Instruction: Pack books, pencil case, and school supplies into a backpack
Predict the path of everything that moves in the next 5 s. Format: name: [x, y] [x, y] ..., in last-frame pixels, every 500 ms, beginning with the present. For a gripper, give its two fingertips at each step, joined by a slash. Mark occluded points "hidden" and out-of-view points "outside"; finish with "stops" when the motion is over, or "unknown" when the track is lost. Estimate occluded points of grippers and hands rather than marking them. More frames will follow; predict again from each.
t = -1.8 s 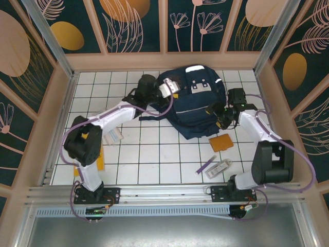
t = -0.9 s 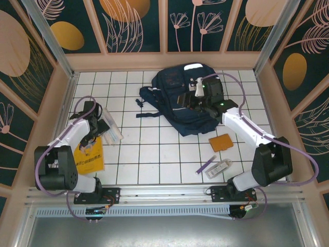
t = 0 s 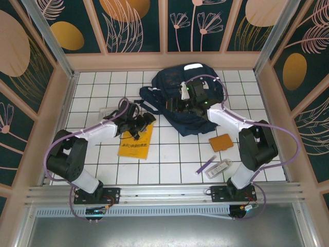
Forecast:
yellow book: [136, 139] [136, 139] [142, 138] [142, 140] [142, 141] [145, 141] [147, 141] [149, 142] [149, 142] [150, 139] [149, 130]
left gripper: [139, 139]/[152, 125] [118, 140]/[134, 128] [126, 145]/[141, 134] [122, 145]/[136, 133] [127, 145]/[139, 136] [127, 144]/[137, 135] [126, 143]/[136, 134] [127, 142]/[136, 133] [130, 141]/[138, 133] [134, 138]/[141, 130] [134, 127]/[139, 123]
right gripper: [167, 107]/[167, 103] [160, 121]/[155, 113] [157, 125]/[153, 119] [157, 126]/[154, 121] [155, 123]/[153, 120] [156, 123]/[153, 120] [156, 123]/[153, 120] [156, 126]/[154, 122] [157, 132]/[154, 128] [158, 134]/[155, 130] [160, 126]/[159, 121]

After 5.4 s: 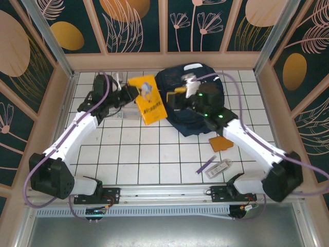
yellow book: [148, 99] [162, 99] [176, 100] [182, 102] [185, 98] [240, 72] [248, 78] [245, 82] [235, 89] [214, 99] [199, 100]
left gripper: [138, 96]/[141, 91] [149, 94]/[151, 92] [160, 93]/[161, 94] [166, 94]/[166, 96] [170, 83]/[173, 96] [194, 112]/[192, 96] [193, 119]/[191, 105] [191, 119]/[190, 110] [188, 106]/[189, 103] [191, 88]/[192, 85] [194, 78]/[194, 75]
right gripper: [168, 100]/[175, 90] [175, 105]/[184, 92] [183, 111]/[194, 94] [193, 109]/[205, 89] [196, 103]/[198, 99] [236, 86]/[239, 84] [241, 92]/[243, 90] [239, 94]/[241, 92] [232, 98]/[235, 96] [220, 103]/[221, 101] [206, 102]/[208, 99]

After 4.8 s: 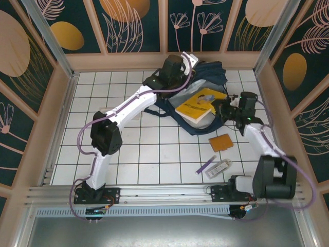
navy backpack: [192, 98] [194, 103] [194, 103] [193, 104] [193, 105] [191, 106] [188, 106] [185, 106] stops
yellow book: [202, 105] [195, 92] hidden hidden hidden hidden hidden hidden hidden hidden hidden
left gripper: [193, 77]/[193, 75] [194, 79]/[194, 76] [194, 81]/[194, 78] [187, 85]/[187, 80] [179, 89]/[180, 83] [176, 99]/[177, 91] [176, 113]/[177, 103] [175, 127]/[176, 115] [176, 128]/[177, 119] [177, 126]/[178, 121] [178, 122]/[179, 119]
right gripper: [212, 105]/[213, 103] [198, 98]/[201, 92] [197, 103]/[206, 92] [207, 109]/[210, 98] [218, 114]/[215, 103] [221, 111]/[217, 101] [221, 102]/[218, 93] [221, 93]/[220, 85] [209, 106]/[209, 98] [194, 124]/[196, 116] [185, 134]/[187, 128]

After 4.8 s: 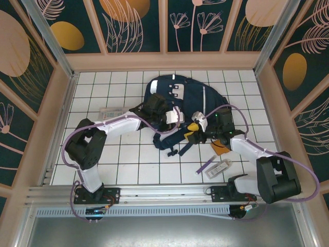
navy backpack: [184, 105] [185, 101] [185, 101] [183, 100] [182, 97] [177, 94] [172, 94] [171, 94] [171, 93] [171, 93] [169, 98]
clear plastic pencil case: [119, 114] [119, 114] [119, 114] [119, 114] [119, 114] [116, 111] [110, 108] [107, 106] stops
left gripper: [178, 125]/[178, 122] [179, 117]/[180, 115] [180, 115]/[180, 113] [176, 119]/[176, 117] [170, 113]/[170, 111] [163, 104]/[163, 100] [163, 111]/[164, 107] [162, 116]/[163, 112] [159, 113]/[159, 110] [156, 107]/[156, 103] [163, 121]/[163, 117]
right gripper: [185, 135]/[188, 127] [185, 131]/[186, 128] [186, 122]/[187, 119] [202, 124]/[204, 119] [210, 124]/[212, 118] [191, 123]/[192, 119] [174, 125]/[173, 122] [179, 125]/[178, 121] [193, 122]/[193, 118] [184, 127]/[182, 123] [170, 131]/[169, 128]

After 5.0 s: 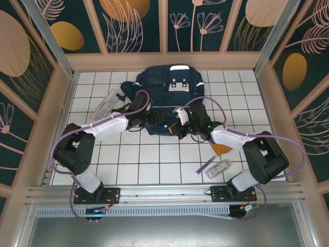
navy backpack: [169, 98] [168, 100] [168, 100] [167, 102] [168, 105] [168, 106] [168, 106] [168, 106] [168, 107] stops
left gripper: [163, 121]/[163, 117] [161, 122]/[161, 119] [151, 127]/[151, 124] [148, 128]/[148, 125] [151, 131]/[151, 128] [161, 122]/[162, 119] [170, 118]/[172, 114] [177, 123]/[178, 117] [178, 127]/[180, 122] [176, 131]/[177, 128] [173, 128]/[174, 126]
right gripper: [170, 131]/[169, 128] [164, 133]/[163, 129] [171, 131]/[169, 128] [191, 123]/[190, 120] [204, 114]/[204, 111] [216, 105]/[217, 99] [220, 101]/[222, 93] [215, 102]/[217, 94] [206, 102]/[206, 97] [198, 116]/[196, 110] [194, 113]/[193, 110]

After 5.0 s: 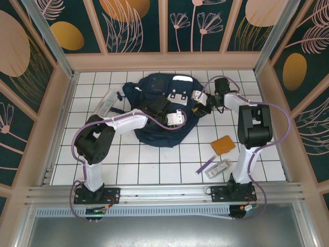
left gripper: [173, 128]/[174, 126] [172, 127]/[173, 125] [174, 125]/[176, 122] [175, 123]/[176, 120] [174, 123]/[176, 121] [174, 125]/[176, 122] [175, 124]/[177, 122] [176, 120]/[178, 117] [177, 113]/[179, 110] [178, 113]/[180, 110] [178, 129]/[179, 126]
right gripper: [194, 113]/[193, 110] [195, 111]/[194, 108] [195, 114]/[195, 110] [197, 112]/[198, 105] [195, 111]/[196, 104] [195, 113]/[196, 109] [193, 119]/[193, 115] [189, 125]/[190, 120] [187, 130]/[188, 122] [187, 123]/[191, 112] [188, 110]/[189, 100]

